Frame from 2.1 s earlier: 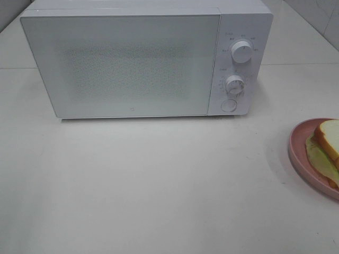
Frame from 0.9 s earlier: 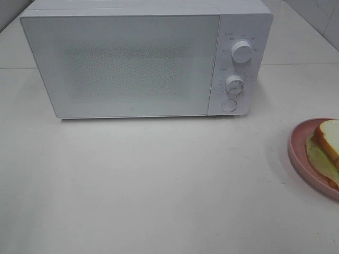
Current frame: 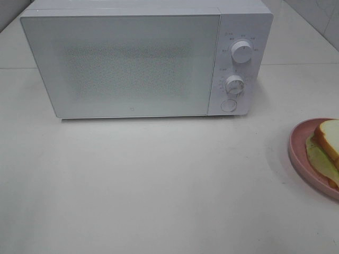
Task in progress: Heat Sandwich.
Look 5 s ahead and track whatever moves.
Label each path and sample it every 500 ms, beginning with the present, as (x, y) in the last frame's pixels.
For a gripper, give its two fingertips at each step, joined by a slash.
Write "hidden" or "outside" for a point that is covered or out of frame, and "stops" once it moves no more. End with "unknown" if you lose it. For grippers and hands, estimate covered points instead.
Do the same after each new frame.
black robot gripper: outside outside outside (307, 87)/(309, 79) (279, 86)/(282, 78) (258, 92)/(260, 83) (254, 105)/(259, 81) (237, 123)/(244, 98) (228, 132)/(236, 107) (231, 121)/(239, 102) (239, 122)/(243, 104)

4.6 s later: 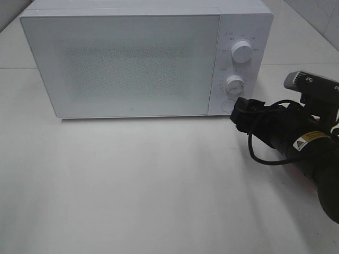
white microwave door: (126, 67) (126, 67) (126, 67) (126, 67) (126, 67) (126, 67) (126, 67) (126, 67) (126, 67) (126, 67) (120, 84)
black robot gripper: (232, 119)/(239, 101) (240, 123)/(244, 105) (247, 124)/(247, 112) (243, 124)/(243, 119) (237, 121)/(237, 117) (232, 117)/(232, 113) (230, 111)/(230, 107) (227, 109)/(227, 105) (226, 108)/(226, 104) stops

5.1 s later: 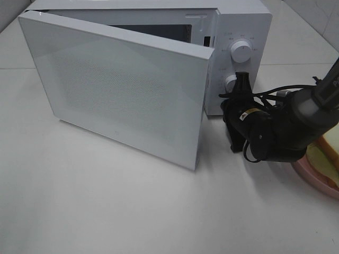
white microwave door: (119, 89) (84, 113) (75, 119) stops
black robot gripper: (225, 107)/(225, 103) (225, 107)/(225, 103) (225, 107)/(225, 103) (226, 109)/(226, 106) (235, 118)/(235, 114) (243, 129)/(242, 125) (255, 144)/(258, 137) (286, 190)/(305, 186) (295, 177)/(318, 170) (296, 169)/(321, 160) (280, 167)/(326, 157)

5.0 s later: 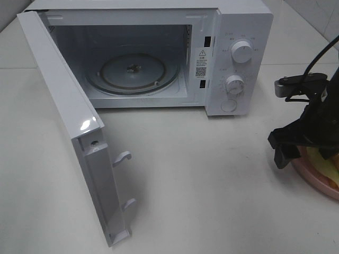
pink plate with sandwich: (338, 158) (338, 158) (338, 158) (338, 158) (338, 158) (338, 156) (337, 153) (336, 150) (334, 147) (311, 149) (294, 146)
black robot gripper: (280, 167)/(326, 157) (271, 173)/(315, 162) (275, 176)/(311, 166) (283, 175)/(309, 166) (293, 173)/(307, 165) (307, 171)/(316, 164) (312, 171)/(320, 164) (309, 174)/(317, 167) (306, 177)/(313, 169) (293, 181)/(297, 173) (283, 179)/(285, 171)

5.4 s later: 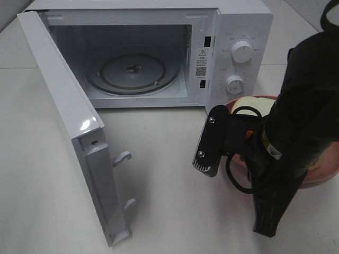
pink plate with sandwich: (282, 141) (257, 137) (231, 132) (205, 128) (202, 134) (198, 134) (190, 121) (177, 107) (162, 98) (145, 91) (135, 87)
black robot gripper: (276, 175)/(278, 167) (264, 168)/(265, 159) (251, 161)/(252, 152) (238, 154)/(239, 145) (242, 155)/(243, 146) (243, 151)/(244, 142) (236, 137)/(237, 128) (223, 122)/(224, 113) (204, 111)/(205, 103) (183, 103)/(184, 96) (168, 98)/(169, 91)

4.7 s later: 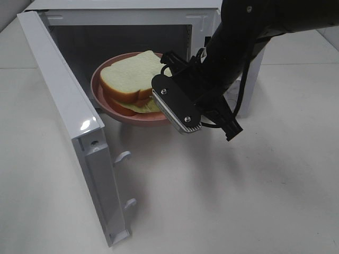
pink plate with sandwich: (139, 88) (131, 86) (130, 80) (126, 72) (125, 69) (128, 69) stops
black robot gripper: (175, 100)/(176, 93) (163, 97)/(164, 91) (158, 91)/(159, 84) (152, 83)/(153, 77) (149, 80)/(150, 74) (151, 80)/(152, 73) (153, 80)/(153, 73) (154, 83)/(154, 69) (153, 93)/(154, 61) (162, 99)/(163, 56) (174, 106)/(176, 54)

